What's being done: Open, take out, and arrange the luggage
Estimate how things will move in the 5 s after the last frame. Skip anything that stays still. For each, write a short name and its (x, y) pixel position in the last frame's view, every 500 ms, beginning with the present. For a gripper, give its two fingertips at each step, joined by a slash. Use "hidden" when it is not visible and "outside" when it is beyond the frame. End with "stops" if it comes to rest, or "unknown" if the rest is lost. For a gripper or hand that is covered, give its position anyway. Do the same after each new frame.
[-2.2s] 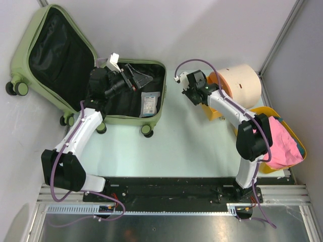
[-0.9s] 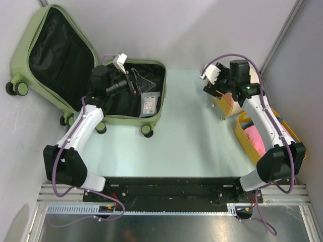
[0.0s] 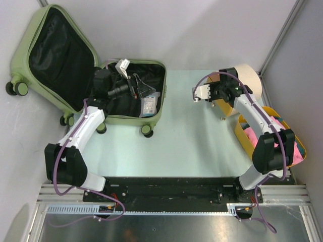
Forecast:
clear plastic packet: (149, 104) (149, 104) (149, 104) (149, 104) (149, 104) (149, 104) (149, 104) (149, 104) (149, 104) (146, 97) (176, 85)
orange drawer: (223, 87) (223, 87) (223, 87) (223, 87) (216, 89) (213, 91) stops
robot's left gripper: (146, 87)/(155, 89) (146, 88)/(156, 90) (147, 88)/(156, 91) (147, 88)/(156, 90) (147, 88)/(156, 90) (146, 87)/(155, 89) (129, 88)/(139, 87) (103, 92)/(114, 87) (103, 95)/(114, 91) (104, 96)/(115, 91) (117, 94)/(128, 91)
robot's right gripper: (215, 91)/(214, 86) (207, 92)/(207, 87) (217, 92)/(216, 84) (215, 88)/(215, 85) (200, 93)/(200, 91) (194, 102)/(192, 88) (160, 79)/(168, 67) (144, 101)/(152, 97) (146, 108)/(152, 105) (146, 101)/(146, 101) (196, 53)/(196, 53)

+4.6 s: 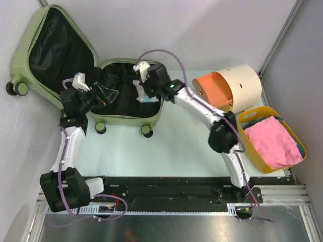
clear plastic packet: (145, 92) (188, 82) (210, 81) (214, 85) (216, 90) (219, 92) (219, 93) hidden hidden hidden hidden
orange drawer: (213, 91) (213, 91) (213, 91) (213, 91) (213, 91) (213, 91) (213, 91) (214, 90) (223, 88) (224, 87) (225, 86)
robot's left gripper: (106, 95)/(117, 91) (119, 93)/(130, 91) (122, 91)/(133, 90) (122, 91)/(133, 90) (122, 90)/(133, 89) (123, 88)/(134, 87) (127, 89)/(138, 88) (127, 89)/(138, 88) (127, 87)/(138, 85) (127, 86)/(138, 85) (130, 87)/(141, 88)
robot's right gripper: (146, 91)/(146, 91) (206, 62)/(206, 62) (212, 83)/(212, 83) (216, 82)/(216, 82) (215, 89)/(215, 89) (218, 86)/(221, 87) (198, 78)/(214, 77) (181, 95)/(194, 90) (198, 89)/(211, 84) (208, 86)/(219, 80) (191, 104)/(195, 91)

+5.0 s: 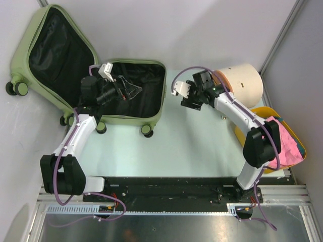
cream round drawer cabinet: (239, 87) (239, 87) (246, 83) (250, 83) stops
orange drawer: (225, 86) (226, 85) (232, 78) (236, 77) stops
yellow drawer: hidden (227, 101) (231, 91) (234, 91) (235, 90) (234, 90) (234, 90) (234, 90) (234, 90) (234, 90) hidden
yellow basket: (270, 140) (270, 140) (270, 140) (270, 140) (270, 140) (270, 140) (267, 140) (263, 140) (259, 140) stops
pink cloth: (273, 143) (273, 143) (273, 143) (273, 143) (273, 143) (273, 143) (270, 143) (266, 143) (260, 144) stops
robot's left gripper: (131, 87)/(141, 88) (132, 89)/(142, 90) (132, 90)/(143, 90) (133, 90)/(143, 90) (132, 88)/(142, 90) (132, 91)/(142, 94) (130, 93)/(141, 97) (130, 94)/(141, 97) (130, 94)/(141, 97) (129, 90)/(140, 92) (121, 91)/(136, 94)
robot's right gripper: (193, 105)/(196, 92) (213, 103)/(210, 90) (217, 95)/(216, 82) (222, 93)/(221, 80) (211, 88)/(217, 72) (234, 134)/(244, 124) (238, 129)/(243, 127) (239, 128)/(239, 128) (237, 122)/(237, 122) (234, 104)/(250, 110) (204, 87)/(220, 83)

